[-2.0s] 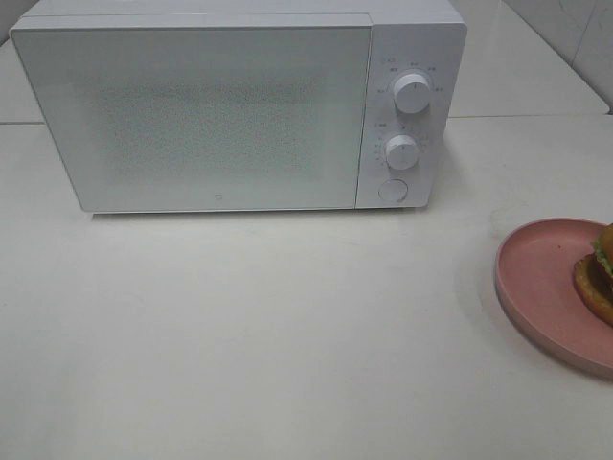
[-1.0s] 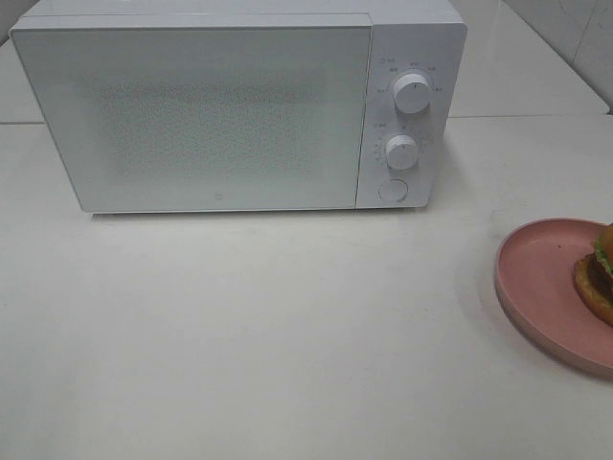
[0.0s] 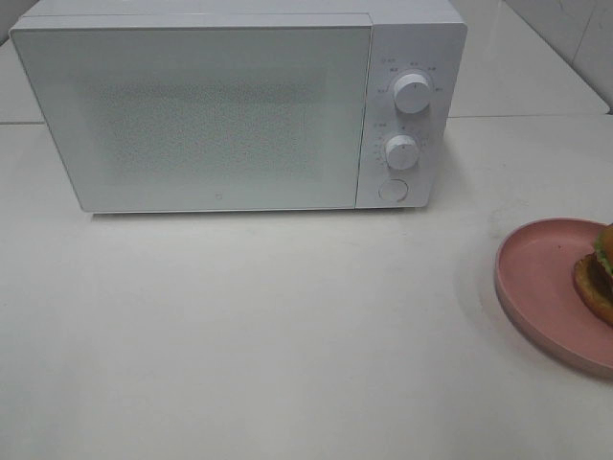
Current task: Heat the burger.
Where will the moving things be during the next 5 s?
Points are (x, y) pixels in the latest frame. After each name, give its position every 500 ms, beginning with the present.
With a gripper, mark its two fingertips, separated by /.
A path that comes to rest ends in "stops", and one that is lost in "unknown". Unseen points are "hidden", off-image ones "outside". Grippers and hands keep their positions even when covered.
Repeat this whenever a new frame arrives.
black robot gripper: outside outside (571, 117)/(611, 105) (526, 131)/(604, 115) (503, 153)/(589, 139) (466, 179)/(553, 167) (427, 193)/(516, 182) (389, 191)/(477, 182) (392, 179)/(425, 176) (405, 181)/(414, 177) (405, 187)/(410, 183)

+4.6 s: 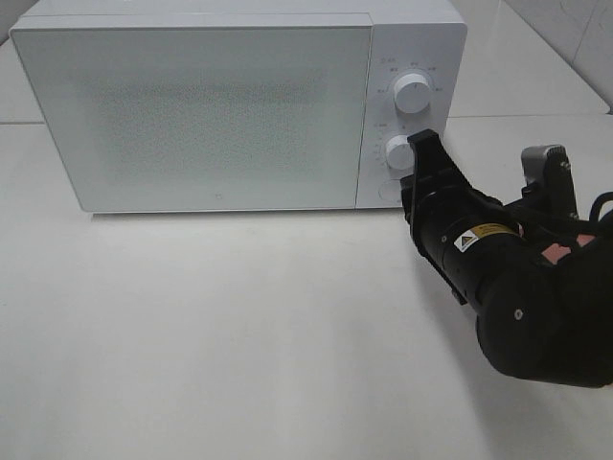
white microwave door: (203, 117) (203, 117) (203, 117) (203, 117) (203, 117) (202, 125) (200, 136) (198, 147) (167, 185) (153, 198) (153, 198)
black robot gripper: (408, 182)/(414, 178) (404, 189)/(409, 184) (399, 195)/(403, 190) (392, 196)/(395, 191) (390, 194)/(394, 189) (389, 193)/(393, 188) (389, 192)/(392, 187) (388, 191)/(392, 186) (388, 191)/(392, 186) (389, 189)/(393, 184) (392, 193)/(396, 188)

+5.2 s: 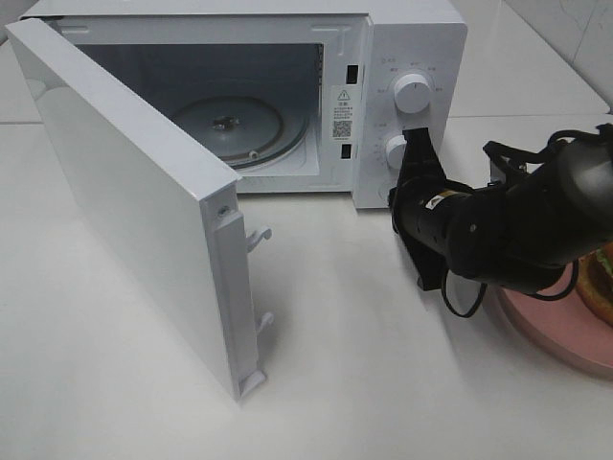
black robot gripper: (394, 200)/(397, 195) (382, 217)/(387, 210) (377, 249)/(395, 241) (395, 272)/(439, 258) (445, 273)/(519, 250) (470, 273)/(551, 251) (468, 293)/(550, 273) (466, 313)/(550, 295) (478, 314)/(537, 299) (491, 314)/(524, 303) (506, 314)/(517, 305)

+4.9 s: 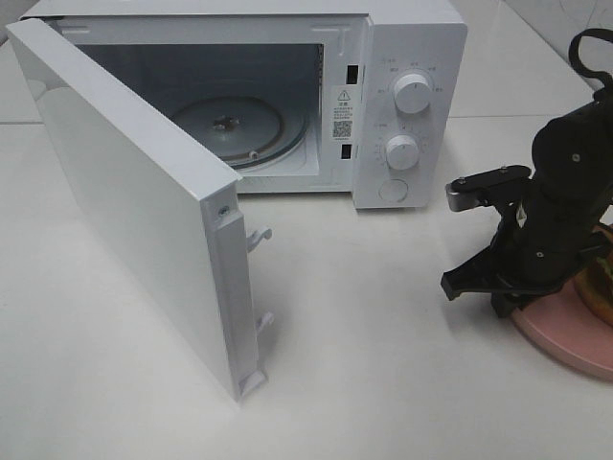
pink plate: (601, 297) (607, 288) (611, 276) (611, 273) (611, 279) (600, 288) (568, 288) (522, 277) (477, 265) (445, 253) (409, 246)
burger: (611, 274) (611, 262) (611, 248) hidden hidden hidden hidden hidden (488, 211) (449, 199) (406, 191)
black robot gripper: (502, 314)/(513, 306) (523, 312)/(533, 304) (539, 309)/(547, 300) (554, 324)/(562, 314) (567, 342)/(575, 331) (562, 354)/(569, 341) (544, 354)/(549, 341) (516, 340)/(520, 327) (488, 326)/(490, 313) (466, 318)/(468, 306) (443, 305)/(445, 293)

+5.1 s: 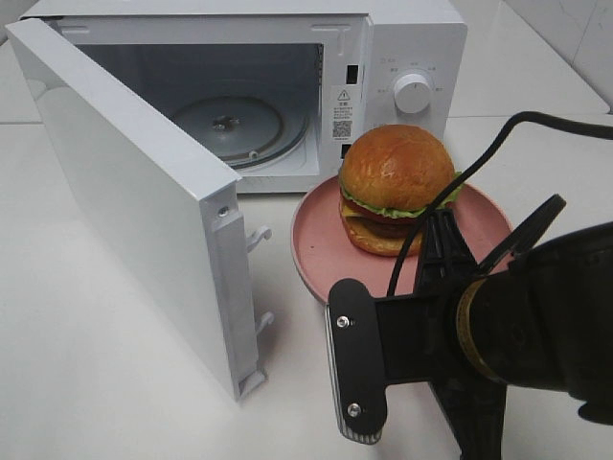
pink plate: (402, 244) (381, 233) (374, 234) (366, 237) (352, 230) (332, 213) (305, 214) (283, 206) (267, 190) (254, 172) (241, 153)
burger: (397, 190) (368, 175) (354, 182) (341, 189) (327, 182) (310, 165) (283, 168) (263, 165) (249, 154) (235, 139) (221, 123)
black robot gripper: (439, 302)/(441, 289) (432, 284)/(435, 271) (434, 278)/(436, 266) (434, 275)/(437, 264) (422, 266)/(425, 255) (396, 247)/(399, 235) (362, 242)/(365, 231) (335, 228)/(338, 217) (316, 209)/(319, 198) (297, 191)/(300, 180) (279, 173)/(282, 163)

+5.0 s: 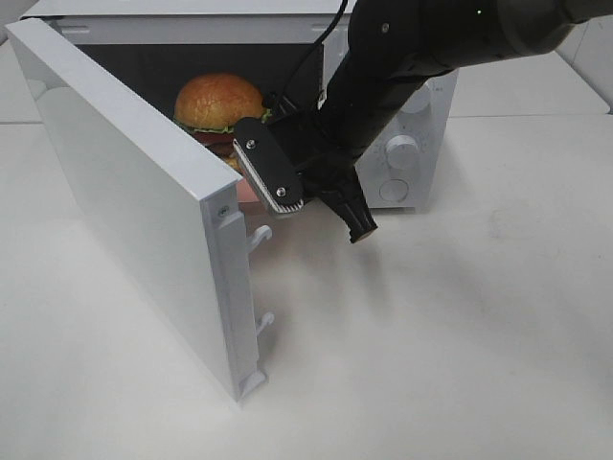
pink plate: (241, 153) (238, 142) (235, 128) (237, 119) stops
burger: (221, 123) (220, 113) (224, 94) (230, 85) stops
black robot gripper: (279, 173)/(282, 163) (268, 163)/(271, 153) (262, 153)/(265, 143) (258, 145)/(261, 136) (254, 144)/(257, 134) (250, 151)/(254, 129) (252, 178)/(259, 107) (265, 187)/(273, 93) (297, 177)/(307, 79) (335, 180)/(347, 77) (382, 214)/(399, 103)

